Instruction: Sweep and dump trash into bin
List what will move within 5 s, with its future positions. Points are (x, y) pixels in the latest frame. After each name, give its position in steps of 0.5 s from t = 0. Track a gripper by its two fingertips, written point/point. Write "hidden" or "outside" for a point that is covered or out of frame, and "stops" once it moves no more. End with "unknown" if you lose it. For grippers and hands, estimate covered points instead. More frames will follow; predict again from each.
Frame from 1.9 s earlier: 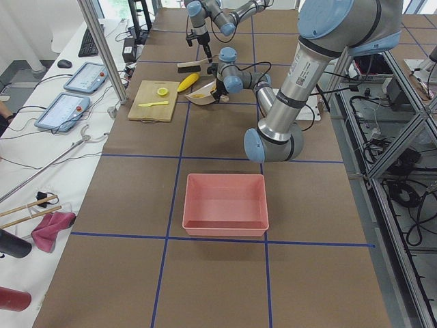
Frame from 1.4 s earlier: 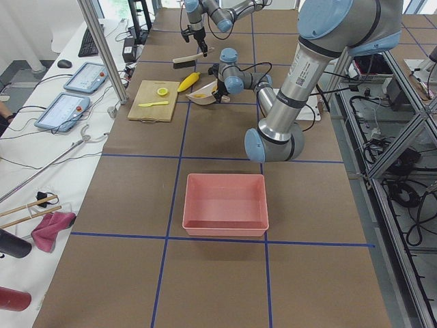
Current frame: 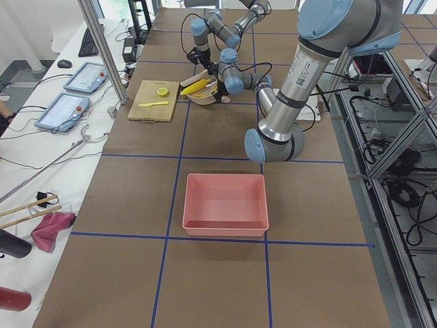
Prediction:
beige hand brush with black bristles: (195, 80) (198, 75) (200, 71) (203, 66) (196, 46) (189, 26) (194, 30) (198, 34) (203, 38) (206, 39) (208, 40)
beige dustpan: (205, 95) (206, 92) (206, 89) (207, 86) (205, 75) (203, 64) (204, 73) (205, 83) (206, 92) (215, 110) (224, 128)
yellow corn cob: (195, 87) (198, 85) (200, 83) (203, 81) (201, 69) (199, 57) (198, 67) (198, 77) (197, 87) (206, 106) (214, 125)
golden brown potato: (216, 90) (216, 87) (217, 85) (217, 83) (216, 73) (214, 62) (216, 73) (217, 83) (218, 93) (228, 110) (239, 127)
yellow ginger root: (201, 96) (202, 94) (203, 91) (203, 88) (201, 77) (199, 67) (199, 78) (199, 89) (199, 100) (210, 119) (220, 139)
robot's left gripper: (219, 102)/(224, 100) (219, 102)/(224, 99) (220, 98)/(224, 96) (221, 95)/(225, 93) (220, 86)/(225, 84) (216, 78)/(221, 76) (213, 80)/(219, 78) (216, 93)/(221, 91) (218, 115)/(224, 113) (224, 135)/(230, 132) (237, 148)/(243, 144)
robot's right gripper: (210, 74)/(207, 72) (215, 75)/(213, 73) (221, 68)/(219, 66) (221, 59)/(218, 56) (216, 51)/(214, 48) (208, 23)/(206, 21) (221, 23)/(221, 21) (220, 34)/(220, 32) (219, 38)/(219, 36) (223, 39)/(223, 37) (226, 40)/(226, 39)

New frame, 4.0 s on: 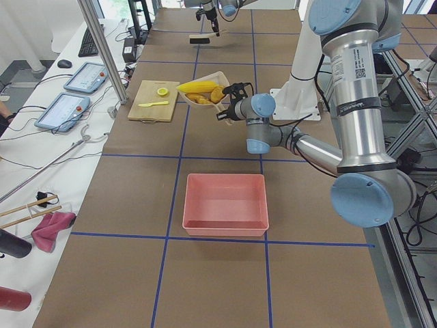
beige hand brush with black bristles: (203, 38) (206, 39) (208, 40) (210, 40) stops
beige dustpan: (206, 92) (215, 110) (224, 128) (236, 146) (255, 163) (257, 168) (260, 173) (263, 179) (265, 180) (268, 181) (268, 184)
yellow corn cob: (197, 87) (206, 106) (215, 125) (226, 145) (244, 164) (245, 170) (248, 177) (250, 184) (244, 190) (237, 197) (233, 201)
golden brown potato: (218, 94) (228, 110) (239, 127) (252, 144) (270, 161) (271, 165) (273, 169) (273, 173) (260, 179) (247, 184) (236, 188)
yellow ginger root: (199, 100) (210, 120) (220, 139) (233, 159) (252, 178) (254, 183) (258, 188) (261, 195) (253, 200) (244, 205) (240, 211)
robot's left gripper: (218, 115)/(224, 113) (224, 135)/(230, 132) (237, 148)/(243, 144) (264, 173)/(270, 168) (282, 188)/(288, 182) (284, 191)/(289, 185) (288, 195)/(293, 189) (292, 196)/(296, 189) (298, 191)/(301, 183) (302, 189)/(304, 181) (303, 189)/(304, 180)
robot's right gripper: (219, 38)/(219, 36) (223, 39)/(223, 37) (226, 40)/(226, 39) (226, 41)/(226, 39) (226, 42)/(226, 40) (225, 43)/(225, 41) (225, 44)/(225, 39) (219, 41)/(220, 35) (210, 24)/(211, 18) (218, 10)/(219, 4) (221, 9)/(222, 2)

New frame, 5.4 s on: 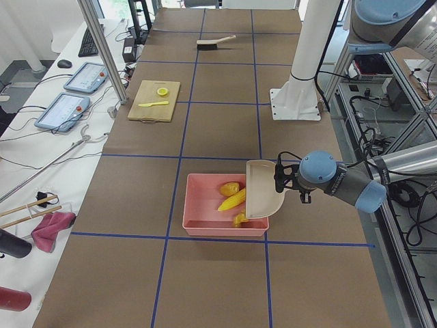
beige dustpan: (265, 189) (256, 184) (247, 179) (229, 164) (211, 151) (194, 135) (181, 113) (183, 112) (185, 112) (188, 112) (197, 118)
robot's left gripper: (301, 191)/(301, 182) (296, 190)/(295, 181) (284, 182)/(284, 173) (267, 169)/(268, 161) (248, 154)/(248, 145) (228, 135)/(228, 126) (213, 113)/(214, 105) (201, 114)/(206, 108) (187, 118)/(194, 116) (190, 126)/(197, 126) (199, 137)/(206, 136)

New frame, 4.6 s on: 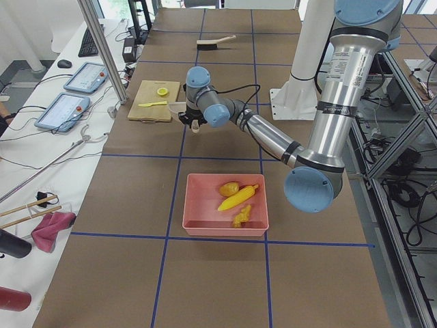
beige dustpan: (188, 112) (198, 119) (206, 126) stops
robot's left gripper: (191, 127)/(198, 127) (200, 137)/(207, 137) (205, 139)/(211, 139) (199, 135)/(210, 136) (189, 125)/(207, 126) (184, 126)/(201, 118) (173, 157)/(183, 142) (182, 204)/(182, 181) (180, 237)/(179, 214) (179, 246)/(179, 222) (176, 240)/(176, 215)

